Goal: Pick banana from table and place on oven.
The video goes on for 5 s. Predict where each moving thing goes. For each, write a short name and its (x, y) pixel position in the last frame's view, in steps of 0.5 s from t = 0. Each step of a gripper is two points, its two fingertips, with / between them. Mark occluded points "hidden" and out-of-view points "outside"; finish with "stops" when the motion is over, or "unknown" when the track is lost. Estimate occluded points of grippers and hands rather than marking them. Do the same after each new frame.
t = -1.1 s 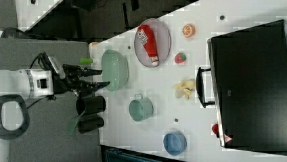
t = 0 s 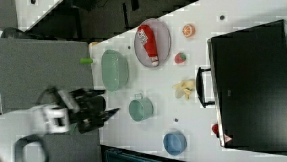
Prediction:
peeled toy banana: (184, 89) (184, 89) (184, 89) (185, 86) (185, 83) (186, 82) (186, 84) stops
black two-finger robot gripper: (106, 91)/(120, 109) (140, 87)/(152, 104) (167, 84)/(177, 100) (170, 85)/(178, 97) (172, 85)/(178, 93) (168, 86)/(171, 90) (138, 85)/(141, 90) (137, 82)/(141, 88) (196, 94)/(200, 102) (225, 97)/(230, 110) (223, 91)/(233, 110)

